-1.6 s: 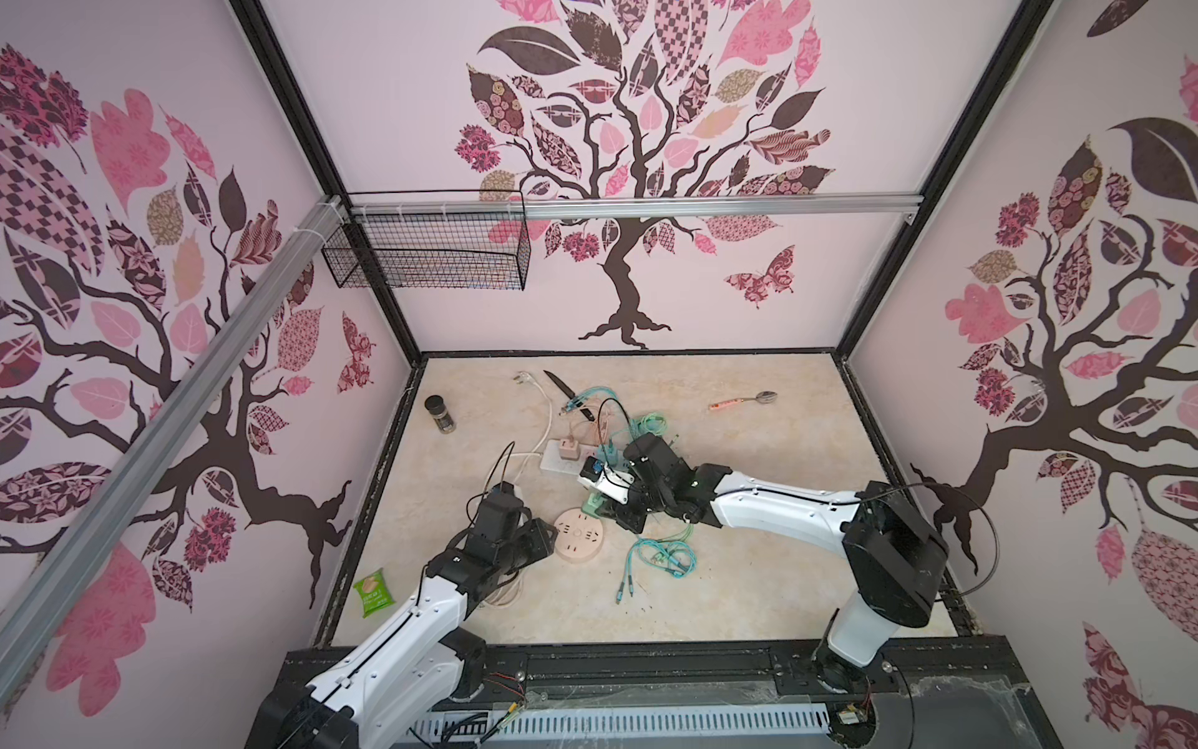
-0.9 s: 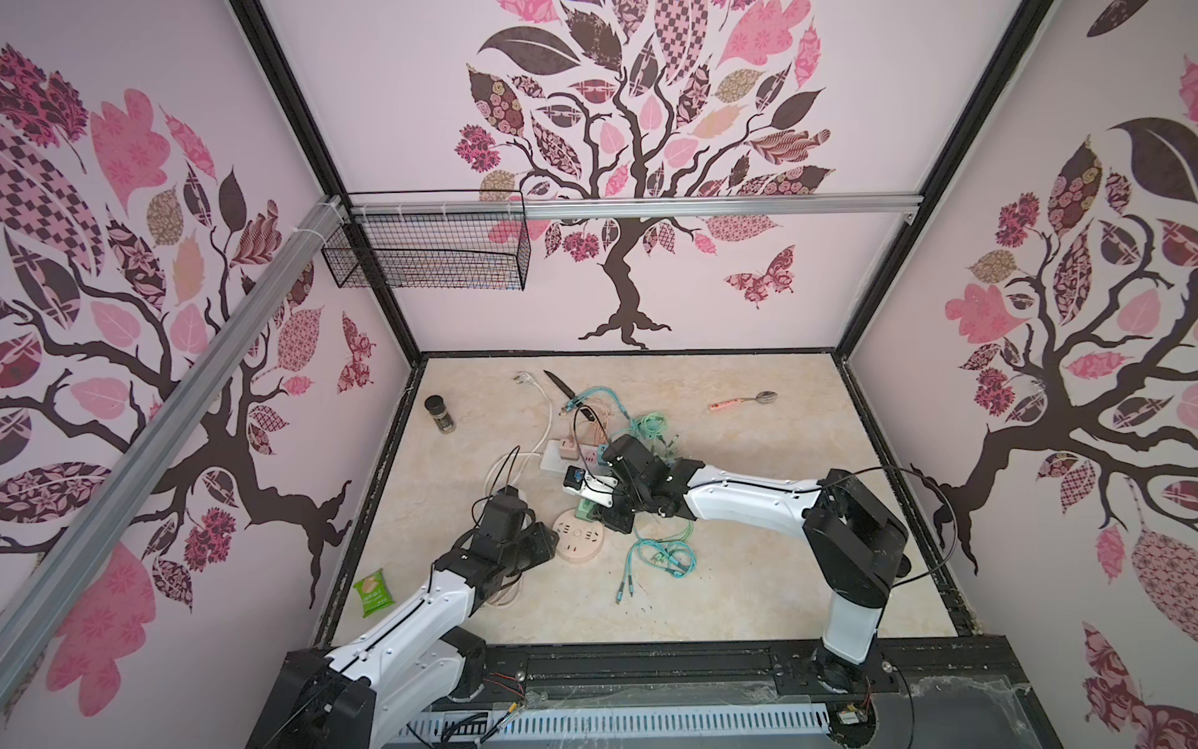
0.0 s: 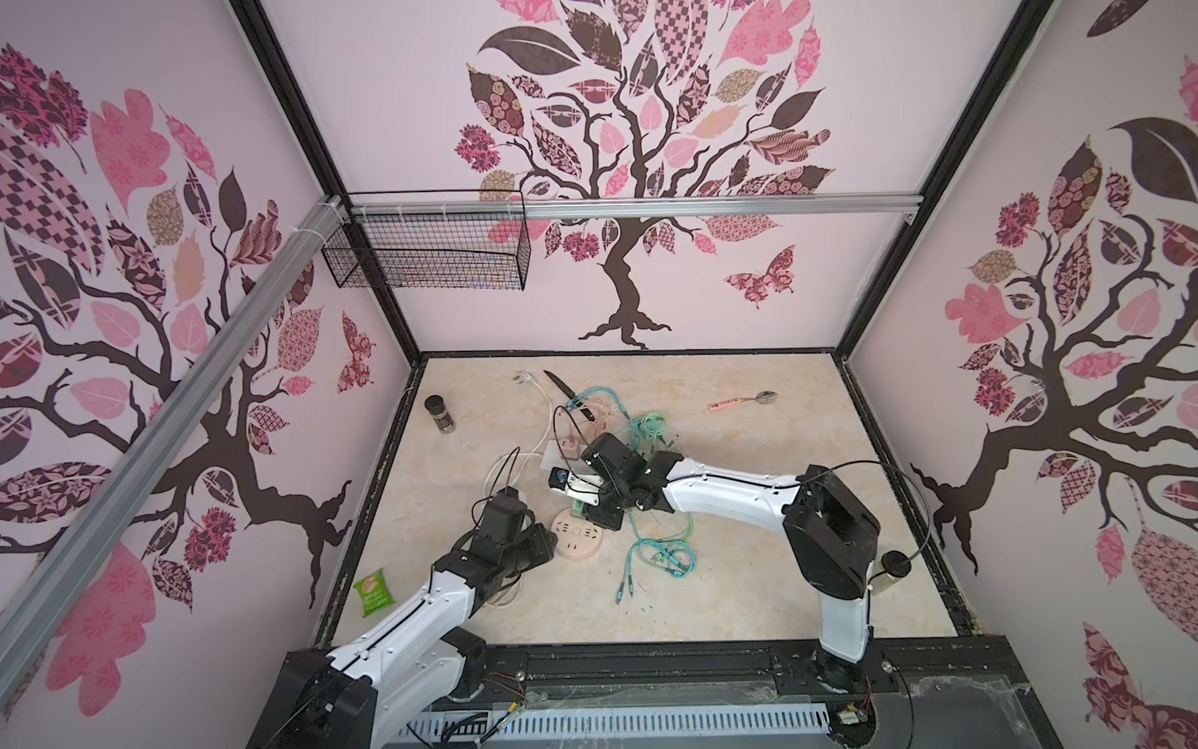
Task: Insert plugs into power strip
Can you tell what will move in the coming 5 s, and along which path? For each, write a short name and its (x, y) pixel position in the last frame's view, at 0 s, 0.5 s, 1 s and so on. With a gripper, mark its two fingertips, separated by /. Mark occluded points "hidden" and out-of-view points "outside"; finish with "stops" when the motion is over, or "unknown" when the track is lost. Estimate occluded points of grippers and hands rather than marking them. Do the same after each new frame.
robot's left gripper: (547, 543)/(556, 539) (547, 542)/(556, 537) (544, 541)/(553, 536) (542, 540)/(551, 535) (541, 539)/(550, 534) (540, 541)/(549, 537) (538, 545)/(548, 539) (533, 531)/(549, 523) (528, 518)/(548, 509) stops
robot's right gripper: (585, 513)/(588, 501) (583, 511)/(586, 499) (581, 510)/(584, 498) (581, 511)/(585, 499) (580, 512)/(584, 500) (580, 511)/(583, 499) (590, 526)/(598, 504) (620, 504)/(633, 481) (695, 410)/(714, 405) (682, 414)/(702, 409) (666, 432)/(683, 426)

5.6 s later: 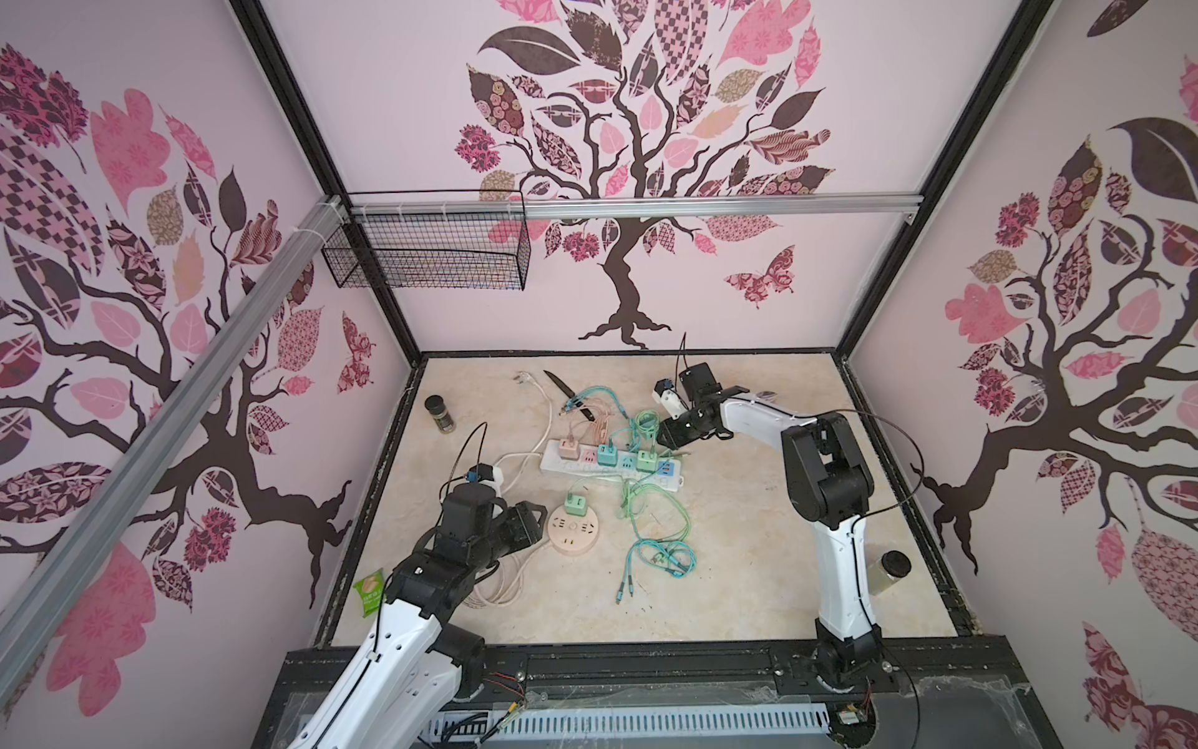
teal charger plug: (665, 438) (670, 434) (689, 433) (720, 448) (735, 458) stops
robot's right gripper: (657, 441)/(667, 437) (666, 434)/(669, 433) (689, 432)/(692, 431) (728, 444)/(732, 443) (741, 466)/(749, 465) (731, 466)/(755, 463) (731, 437)/(760, 434) (733, 446)/(762, 444) (727, 461)/(752, 460) stops

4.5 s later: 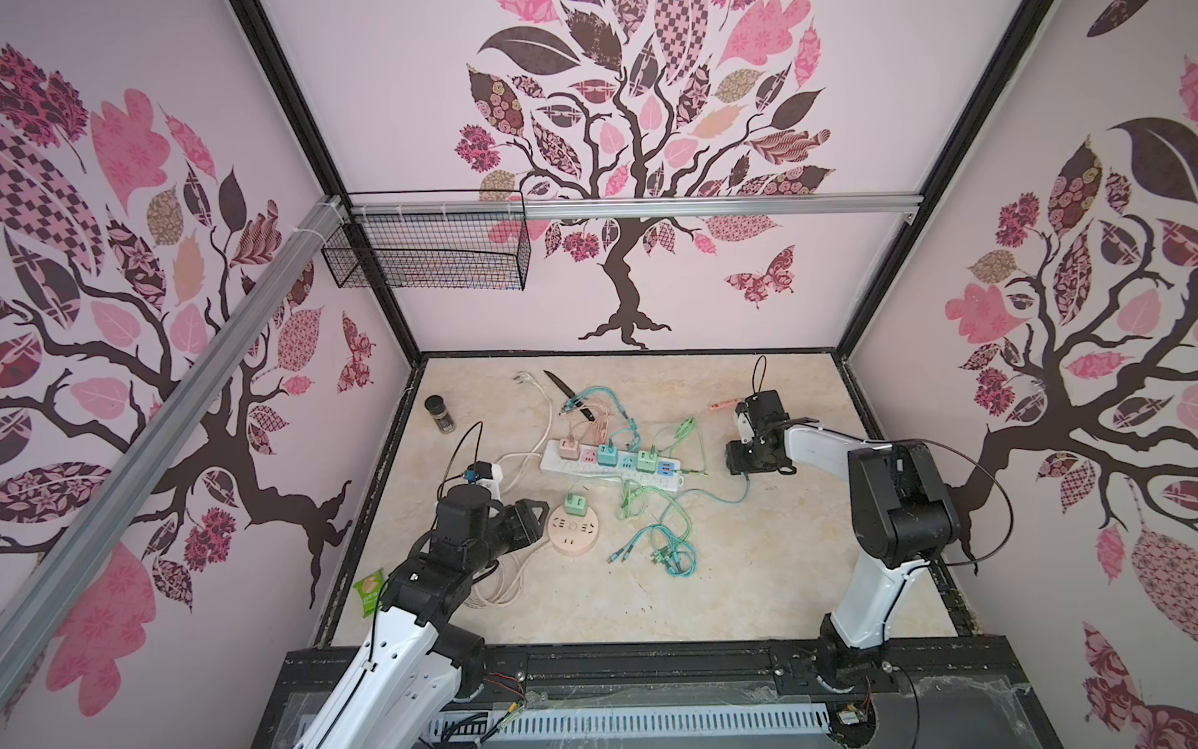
teal charger plug: (736, 459) (736, 457) (728, 446) (721, 416) (689, 438) (662, 461) (645, 473) (631, 479) (629, 481) (629, 481) (627, 468)
robot's left gripper: (526, 515)/(547, 507) (526, 515)/(548, 507) (534, 518)/(557, 509) (559, 493)/(580, 488) (595, 475)/(612, 473) (611, 478)/(625, 476) (616, 481)/(629, 479) (615, 488)/(628, 487) (615, 488)/(624, 487) (617, 487)/(623, 487) (610, 473)/(617, 474)
robot's right gripper: (728, 464)/(749, 463) (729, 461)/(746, 460) (722, 447)/(739, 445) (711, 427)/(728, 420) (683, 453)/(695, 439) (656, 483)/(667, 463) (633, 496)/(641, 472) (622, 494)/(630, 470) (620, 498)/(627, 474) (623, 497)/(632, 471) (656, 489)/(675, 464)

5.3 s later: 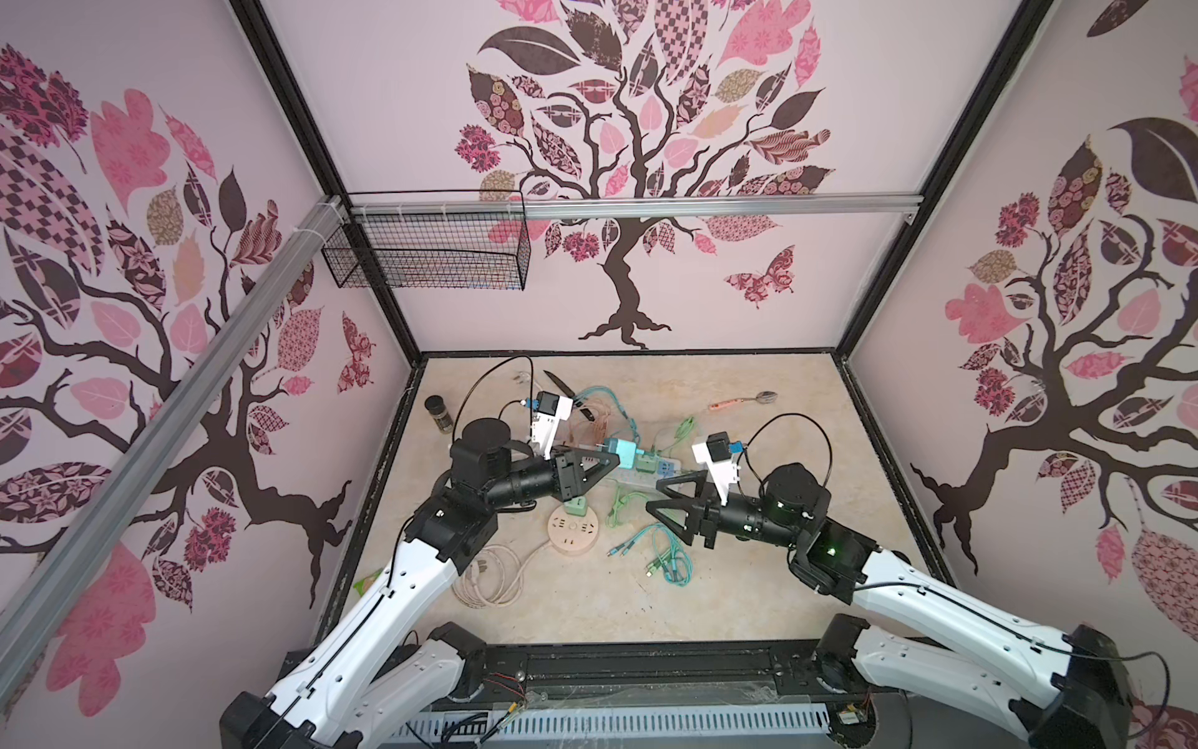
teal charger plug: (623, 453) (629, 446) (628, 441) (627, 440) (628, 441) (628, 444) (638, 431) (651, 420) (661, 415) (672, 410) (672, 416)
light green cable: (651, 507) (651, 507) (651, 507) (651, 504) (653, 501) (653, 500) (661, 496) (669, 492) (675, 488) (681, 485) (684, 492)
robot's left gripper: (611, 459)/(617, 460) (618, 451)/(622, 453) (619, 448)/(622, 451) (620, 448)/(622, 452) (623, 449)/(625, 454) (624, 450)/(626, 455) (613, 463)/(619, 471) (592, 482)/(605, 492) (624, 514)/(642, 526) (642, 497)/(658, 518) (656, 489)/(669, 514)
robot's right gripper: (647, 506)/(656, 486) (639, 486)/(642, 468) (638, 462)/(640, 447) (634, 447)/(633, 437) (632, 441)/(630, 433) (633, 440)/(631, 435) (633, 438)/(635, 431) (653, 409)/(661, 401) (663, 411)/(671, 401) (671, 412)/(679, 402) (673, 418)/(679, 407)

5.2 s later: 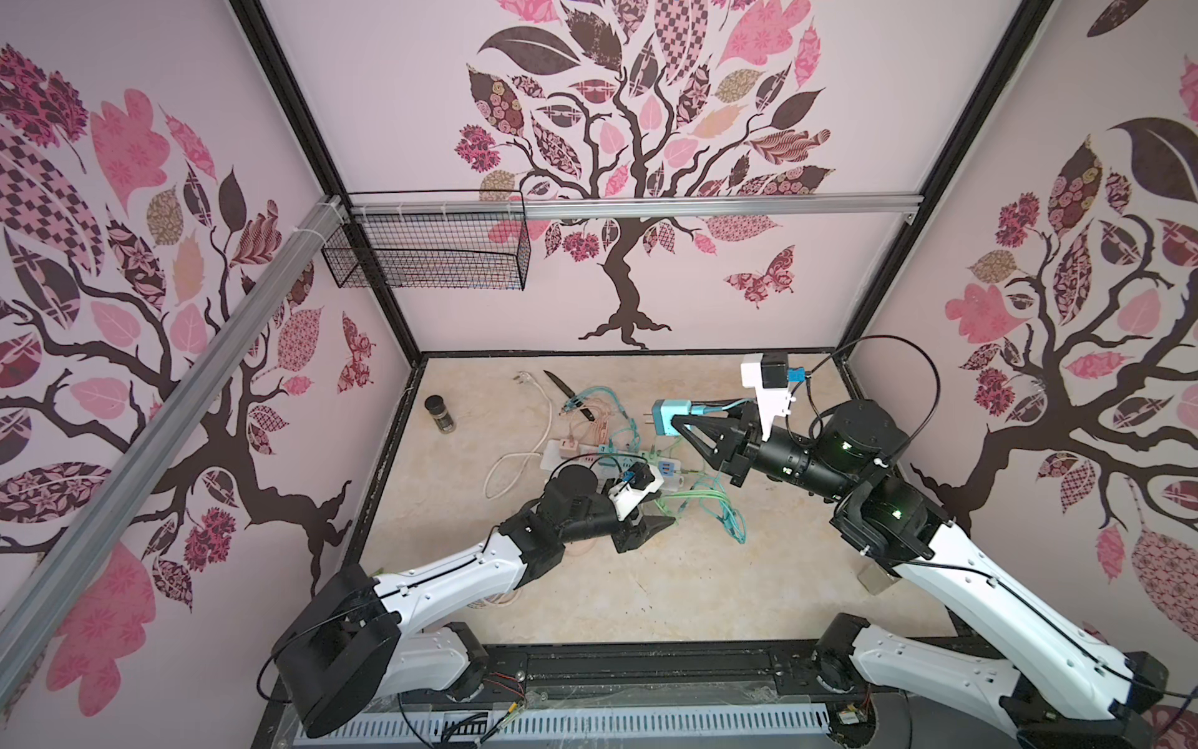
teal charger plug: (672, 418) (674, 417) (687, 410) (703, 385) (746, 358) (749, 376) (743, 399) (724, 436) (704, 466) (679, 485) (645, 505)
light green cable: (685, 494) (689, 489) (687, 491) (674, 515) (676, 527) (666, 520) (654, 512) (650, 522) (650, 535) stops
robot's left gripper: (661, 494)/(673, 519) (677, 486)/(686, 503) (679, 492)/(680, 494) (660, 515)/(661, 517) (657, 533)/(658, 534) (659, 517)/(660, 519) (649, 500)/(652, 503) (632, 473)/(648, 485) (573, 466)/(597, 474) (514, 507)/(539, 499) (525, 516)/(545, 507)
robot's right gripper: (672, 419)/(678, 409) (673, 420)/(678, 410) (686, 413)/(693, 403) (695, 388)/(706, 380) (739, 358)/(751, 354) (739, 370)/(752, 365) (738, 402)/(749, 397) (724, 431)/(733, 424) (706, 469)/(712, 461) (675, 490)/(680, 481) (646, 515)/(651, 505)

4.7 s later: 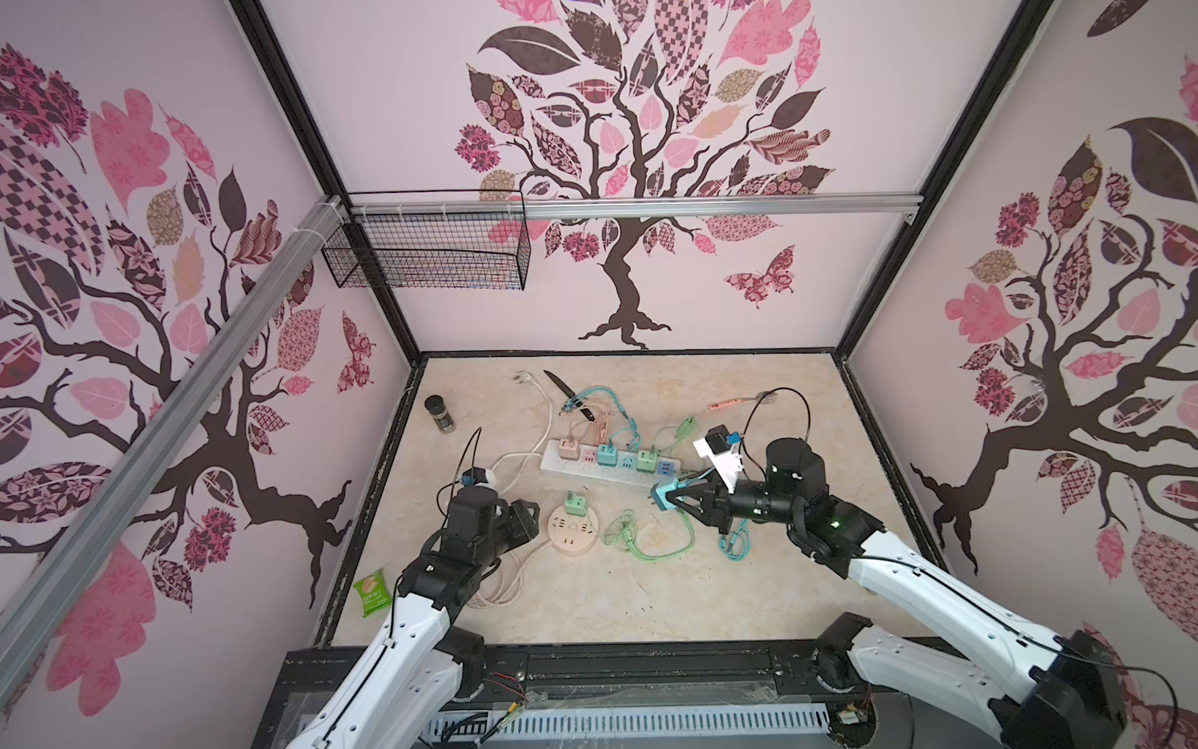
teal charger plug: (665, 494) (627, 515) (602, 521) (581, 527) (576, 529) (573, 529) stops
robot's left gripper: (515, 518)/(538, 508) (528, 518)/(547, 509) (532, 525)/(548, 517) (535, 523)/(549, 516) (539, 527)/(551, 522) stops
robot's right gripper: (666, 496)/(671, 487) (628, 518)/(633, 508) (595, 528)/(600, 517) (577, 533)/(582, 521) (572, 530)/(578, 519) (570, 531)/(574, 519) stops

